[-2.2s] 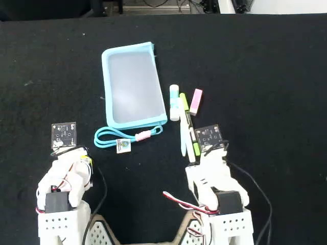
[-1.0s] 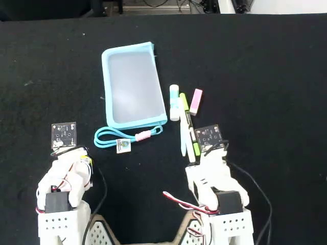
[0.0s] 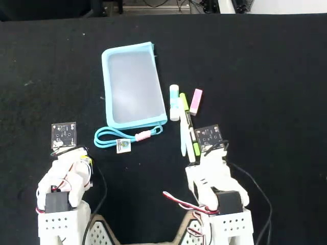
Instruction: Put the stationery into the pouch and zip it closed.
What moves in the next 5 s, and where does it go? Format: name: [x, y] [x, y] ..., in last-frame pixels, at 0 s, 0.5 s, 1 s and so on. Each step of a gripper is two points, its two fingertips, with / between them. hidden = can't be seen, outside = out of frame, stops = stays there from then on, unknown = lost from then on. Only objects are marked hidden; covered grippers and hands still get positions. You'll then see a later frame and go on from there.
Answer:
left gripper: [75, 149]/[81, 150] [75, 149]/[81, 150] [75, 149]/[81, 150] [75, 149]/[81, 150] [72, 132]/[79, 132] [56, 115]/[62, 114] [54, 115]/[60, 113] [56, 117]/[62, 114] [56, 117]/[63, 114] [57, 117]/[64, 114] [59, 116]/[66, 114]
right gripper: [195, 159]/[200, 158] [195, 159]/[200, 158] [195, 159]/[200, 158] [194, 156]/[199, 155] [191, 137]/[197, 136] [203, 123]/[209, 123] [204, 126]/[210, 125] [202, 130]/[207, 129] [208, 118]/[214, 116] [202, 112]/[210, 110] [178, 115]/[191, 113]

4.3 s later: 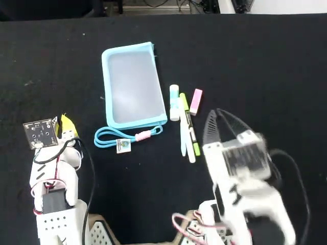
blue mesh zipper pouch: [134, 86] [133, 85] [133, 85] [132, 85] [132, 85] [132, 85] [131, 84] [131, 85] [132, 93] [133, 99] [133, 98]
left gripper: [57, 117]/[63, 114] [59, 117]/[65, 114] [60, 116]/[67, 114] [62, 116]/[68, 114] stops
right gripper: [212, 110]/[218, 109] [188, 113]/[199, 112] [164, 117]/[179, 115] [139, 120]/[159, 117] [143, 126]/[162, 124] [145, 129]/[162, 130] [149, 132]/[162, 133] [151, 132]/[159, 132] [153, 141]/[159, 138] [155, 147]/[160, 144] [156, 147]/[163, 142]

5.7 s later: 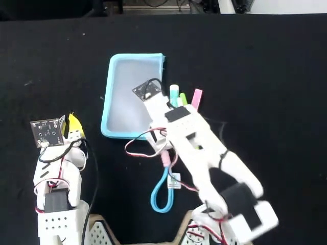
blue mesh zipper pouch: [133, 96] [137, 102] [137, 102] [135, 94] [125, 97] [112, 74] [106, 94] [105, 98] [105, 98] stops
left gripper: [65, 115]/[71, 113] [65, 115]/[71, 113] [65, 115]/[71, 113] [82, 106]/[89, 105] [83, 105]/[97, 106] [90, 111]/[106, 111] [97, 115]/[113, 118] [79, 112]/[95, 117] [82, 117]/[98, 123] [97, 120]/[114, 126] [100, 115]/[111, 120]
right gripper: [160, 140]/[165, 138] [163, 149]/[168, 146] [164, 148]/[169, 145] [160, 127]/[165, 124] [139, 134]/[144, 131] [120, 108]/[123, 103] [118, 117]/[122, 113] stops

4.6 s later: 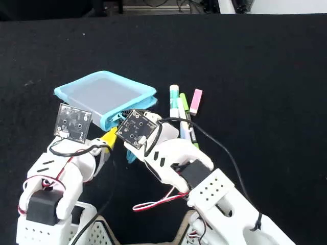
blue mesh zipper pouch: [105, 98] [105, 95] [103, 95] [103, 96] [106, 99] [109, 101] [110, 100] [110, 100] [110, 100] [107, 98] [107, 108]
left gripper: [101, 120]/[117, 127] [100, 114]/[110, 118] [81, 113]/[88, 115] [72, 110]/[76, 111] [76, 106]/[80, 105] [80, 101]/[84, 99] [80, 99]/[84, 97] [79, 101]/[83, 99] [79, 108]/[83, 107] [78, 116]/[82, 115] [78, 122]/[82, 122]
right gripper: [119, 117]/[122, 112] [119, 117]/[122, 112] [131, 111]/[134, 107] [139, 107]/[143, 103] [143, 106]/[147, 102] [146, 105]/[150, 101] [150, 103]/[155, 99] [155, 108]/[160, 104] [164, 112]/[175, 108] [178, 101]/[202, 95] [186, 99]/[212, 95]

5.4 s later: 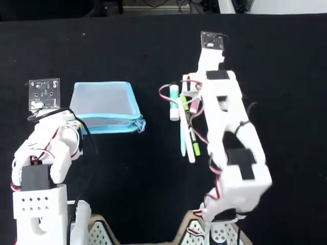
pink eraser: [196, 102] [198, 102] [199, 101] [210, 106] [218, 131] [219, 136] [210, 127] [193, 111] [162, 106] [118, 117] [110, 119]
white pen: [186, 130] [188, 130] [189, 130] [193, 130] stops
green and black marker: [190, 125] [192, 125] [194, 125] [197, 124] stops
right gripper: [189, 98]/[213, 97] [190, 99]/[213, 99] [192, 100]/[213, 101] [205, 108]/[222, 102] [213, 134]/[223, 128] [215, 139]/[224, 133] [205, 129]/[213, 123] [187, 112]/[196, 106] [154, 107]/[164, 99] [108, 118]/[118, 106] [101, 120]/[110, 109]

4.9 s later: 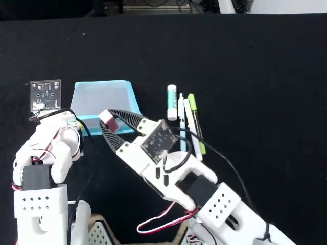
blue mesh zipper pouch: [105, 107] [104, 105] [104, 103] [103, 106] [104, 109] [105, 107] [104, 101] stops
pink eraser: [109, 120] [110, 113] [104, 106] [108, 111] [118, 123] [115, 126] [108, 112] [102, 107] hidden hidden hidden
left gripper: [78, 124]/[82, 125] [79, 123]/[83, 124] [81, 121]/[85, 122] [79, 121]/[83, 122] [80, 120]/[84, 121] [80, 117]/[84, 117] [74, 108]/[78, 109] [75, 106]/[79, 106] stops
right gripper: [100, 121]/[109, 110] [102, 114]/[111, 103] [95, 106]/[104, 96] [99, 111]/[108, 100] [110, 126]/[118, 115] [107, 130]/[115, 118] [101, 116]/[109, 104] [95, 112]/[101, 99] [108, 112]/[117, 95] [133, 109]/[146, 87] [180, 103]/[202, 94]

